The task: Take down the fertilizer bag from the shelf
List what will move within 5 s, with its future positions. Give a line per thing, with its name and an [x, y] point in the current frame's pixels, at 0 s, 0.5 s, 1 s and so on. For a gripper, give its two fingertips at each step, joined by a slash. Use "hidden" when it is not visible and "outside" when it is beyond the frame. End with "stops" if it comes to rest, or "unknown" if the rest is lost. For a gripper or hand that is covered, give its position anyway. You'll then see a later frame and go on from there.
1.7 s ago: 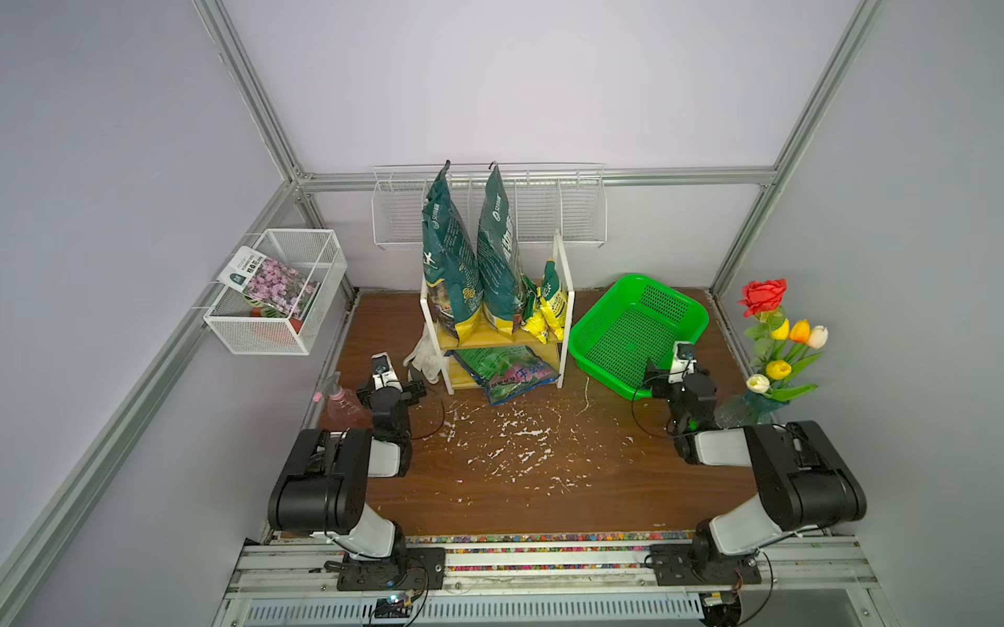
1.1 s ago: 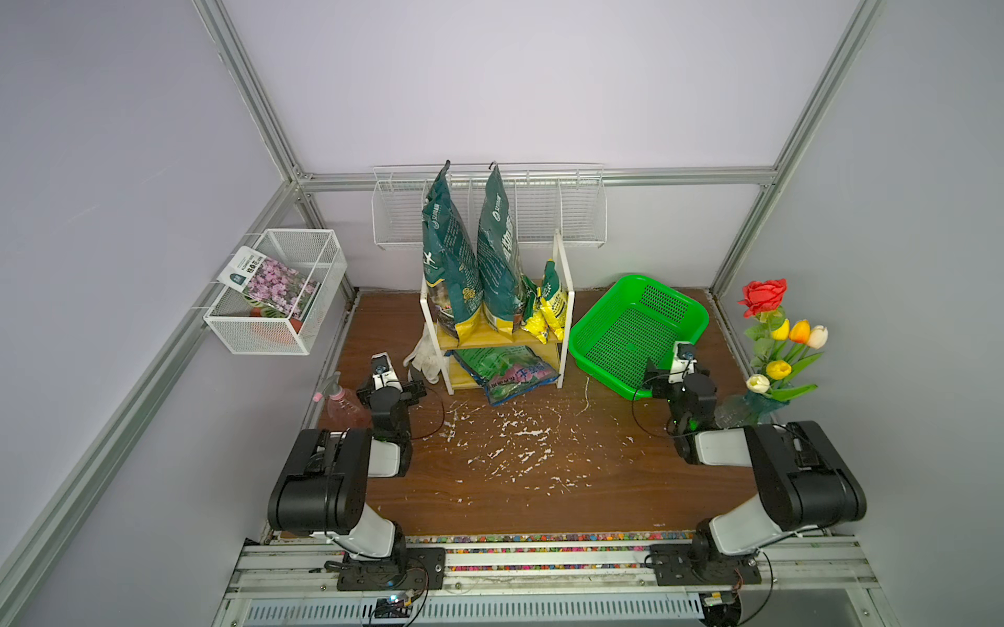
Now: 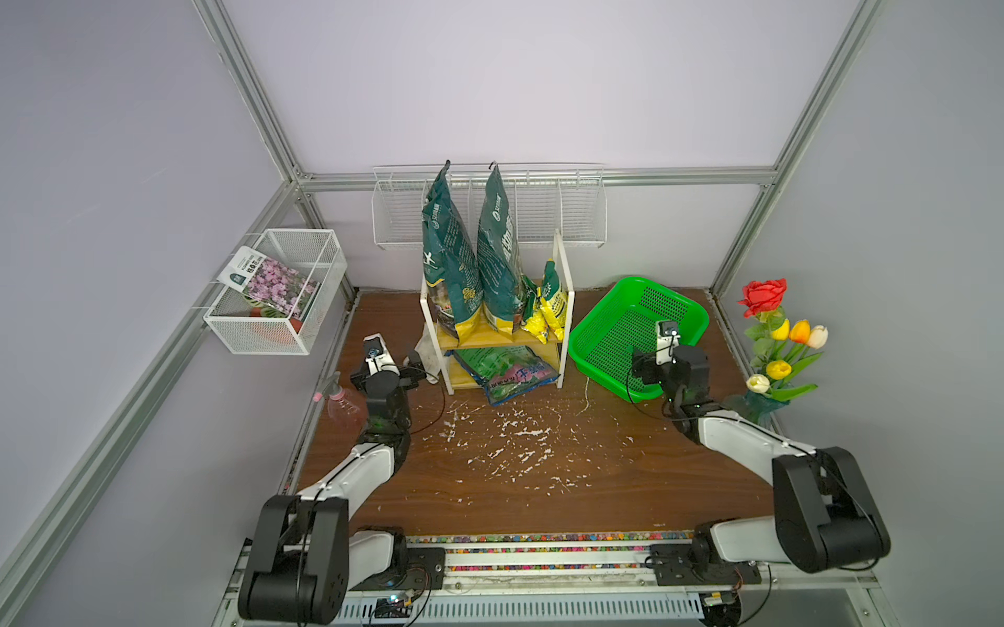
green plastic basket: [637, 337] [637, 337] [637, 337] [648, 343] [658, 354] [644, 376] [624, 406] [600, 419] [592, 426] stops
robot's right gripper: [635, 348]/[672, 345] [609, 337]/[636, 332] [598, 386]/[620, 380] [601, 382]/[610, 377] [602, 384]/[608, 381] [598, 412]/[604, 409] [568, 449]/[574, 446] [523, 466]/[532, 460] [501, 462]/[524, 446] [489, 341]/[530, 319] [469, 275]/[503, 256]

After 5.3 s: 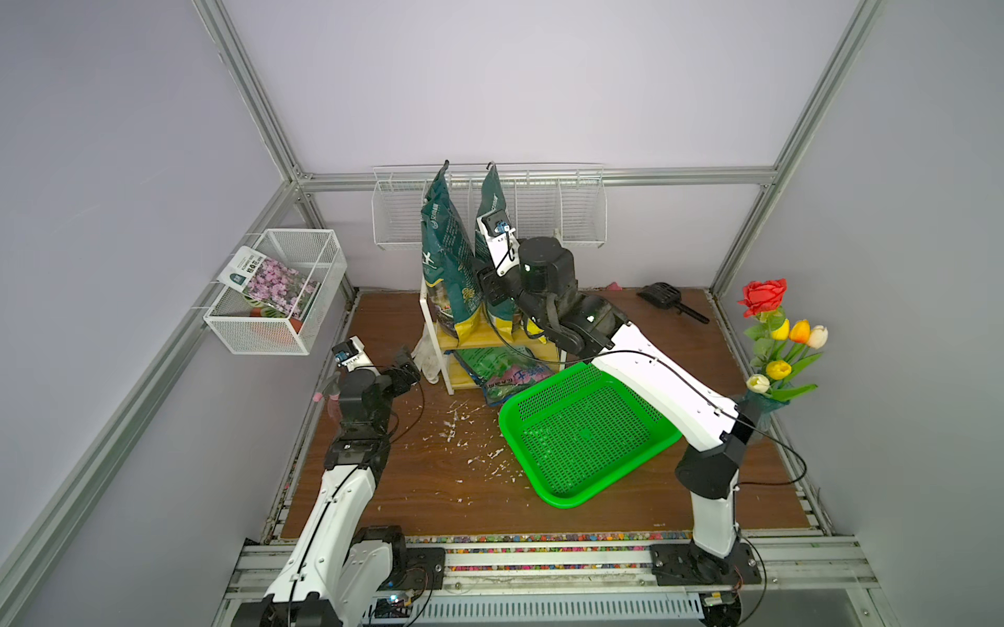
large teal fertilizer bag: [497, 257] [496, 257] [496, 259] [496, 260] [498, 250] [499, 239] [500, 230] [506, 236] [512, 242] [569, 282] [617, 341]
small yellow and green packet: [533, 309] [533, 309] [533, 309] [535, 310] [536, 310] [536, 310] [537, 310] hidden hidden [510, 320] [510, 320]
robot's left gripper: [369, 367]/[405, 350] [370, 366]/[407, 350] [370, 366]/[407, 349] [370, 366]/[407, 349] [372, 366]/[408, 349] [375, 366]/[411, 350] [376, 366]/[412, 351] [378, 367]/[413, 351] [378, 367]/[413, 352] [381, 368]/[416, 353] [408, 372]/[437, 361]
robot's right gripper: [471, 258]/[499, 243] [489, 241]/[490, 240] [489, 242]/[489, 241] [489, 244]/[490, 243] [496, 234]/[497, 233] [499, 216]/[500, 215] [500, 206]/[501, 205] [503, 199]/[504, 198] [521, 193]/[522, 192] [586, 255]/[587, 254] [649, 314]/[650, 313]

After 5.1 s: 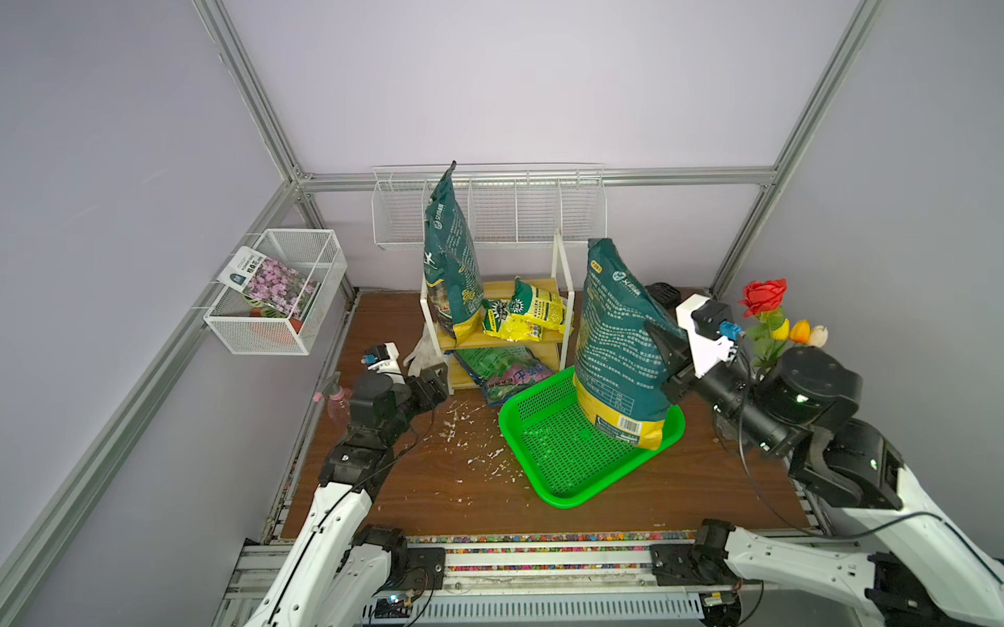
large teal fertilizer bag: [623, 350] [641, 369] [631, 362] [632, 351] [639, 363] [643, 374] [638, 379] [627, 387] [629, 388] [626, 389] [620, 388]
robot's left gripper: [416, 378]/[444, 367] [467, 419]/[496, 412] [479, 422]/[507, 414] [479, 423]/[508, 414] [487, 407]/[516, 399] [535, 396]/[565, 395] [579, 404]/[609, 407] [587, 408]/[617, 412] [592, 402]/[623, 406] [587, 405]/[618, 409] [545, 421]/[577, 423]
robot's right gripper: [647, 322]/[648, 321] [650, 345]/[651, 345] [642, 337]/[642, 337] [639, 321]/[639, 321] [644, 338]/[644, 338] [648, 351]/[659, 348] [646, 352]/[666, 346] [644, 329]/[669, 326] [623, 351]/[652, 347] [631, 349]/[634, 348] [615, 347]/[616, 347]

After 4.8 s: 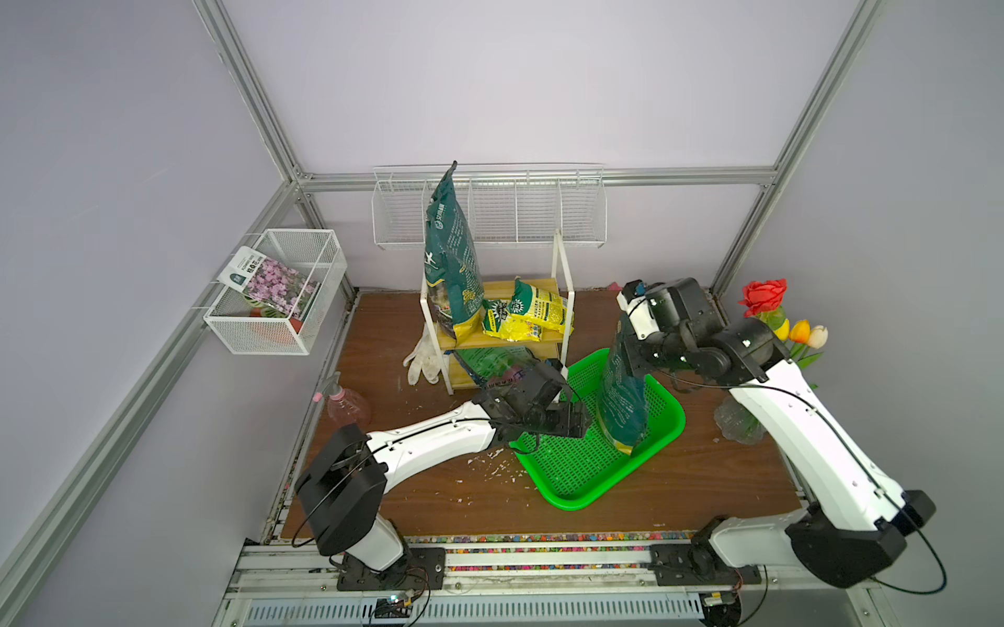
robot's left gripper: [558, 418]/[590, 421] [542, 424]/[574, 425] [538, 427]/[570, 429] [535, 429]/[568, 431] [536, 425]/[569, 426] [537, 424]/[570, 426] [533, 417]/[566, 419] [485, 338]/[526, 344] [395, 290]/[452, 289] [413, 253]/[464, 253] [427, 256]/[475, 256]
robot's right gripper: [623, 348]/[624, 348] [618, 353]/[618, 352] [630, 347]/[630, 347] [638, 339]/[639, 338] [627, 340]/[634, 331] [615, 341]/[636, 319] [609, 325]/[643, 294] [570, 317]/[596, 290] [557, 338]/[587, 315] [563, 345]/[594, 323] [571, 348]/[603, 325]

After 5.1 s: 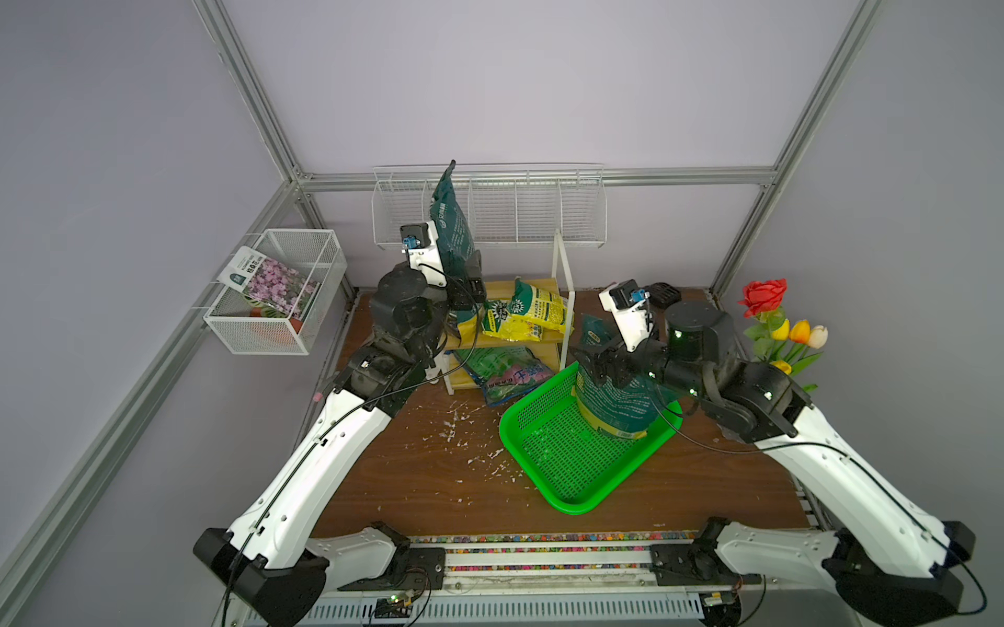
large teal fertilizer bag: [453, 257] [457, 256] [462, 254] [467, 246] [474, 249] [501, 304] [521, 332] [537, 344] [558, 365] [576, 384] [586, 400]
robot's left gripper: [429, 255]/[477, 255] [445, 253]/[467, 254] [455, 251]/[455, 251] [455, 226]/[455, 226] [457, 227]/[457, 227] [478, 280]/[478, 280] [509, 314]/[509, 314] [507, 309]/[507, 309] [536, 314]/[536, 314] [570, 341]/[570, 341] [583, 356]/[583, 356]
robot's right gripper: [571, 348]/[603, 325] [570, 350]/[604, 326] [578, 348]/[614, 326] [570, 351]/[606, 329] [568, 348]/[605, 326] [570, 311]/[601, 285] [575, 271]/[579, 254] [583, 281]/[583, 280] [585, 337]/[586, 336] [601, 370]/[601, 369] [605, 383]/[606, 382]

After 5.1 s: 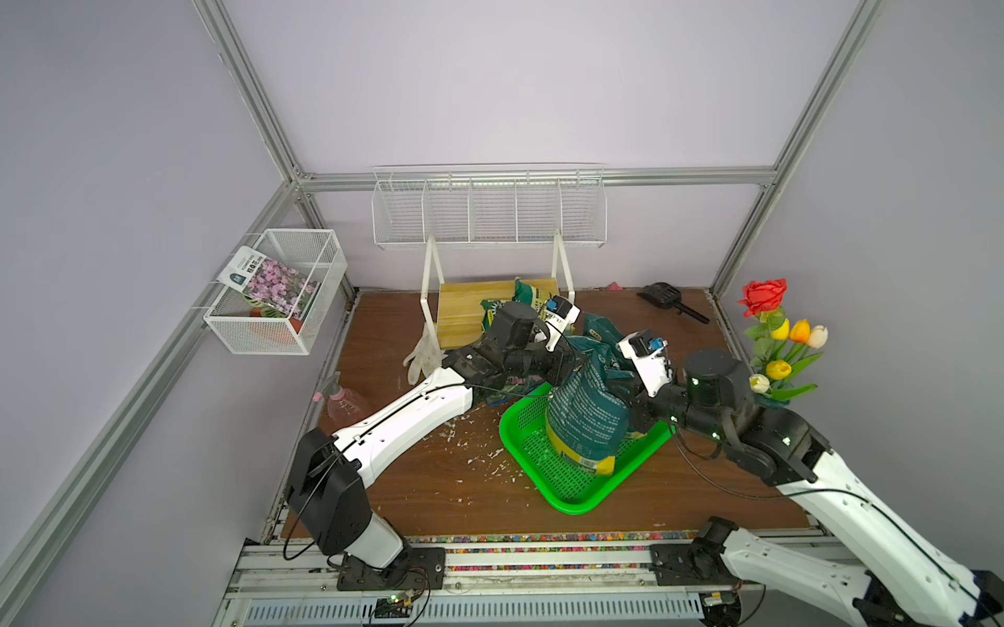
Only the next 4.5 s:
robot's left gripper: [584, 358]/[584, 358] [587, 365]/[589, 366] [561, 343]/[593, 361] [533, 318]/[571, 339] [481, 342]/[520, 353] [459, 392]/[489, 387] [482, 398]/[501, 385] [479, 403]/[497, 387] [488, 402]/[503, 386] [495, 394]/[501, 388]
robot's right gripper: [607, 383]/[608, 382] [606, 393]/[607, 392] [597, 396]/[606, 388] [587, 402]/[608, 382] [594, 372]/[619, 347] [572, 370]/[595, 341] [566, 374]/[590, 345] [571, 375]/[595, 346] stops

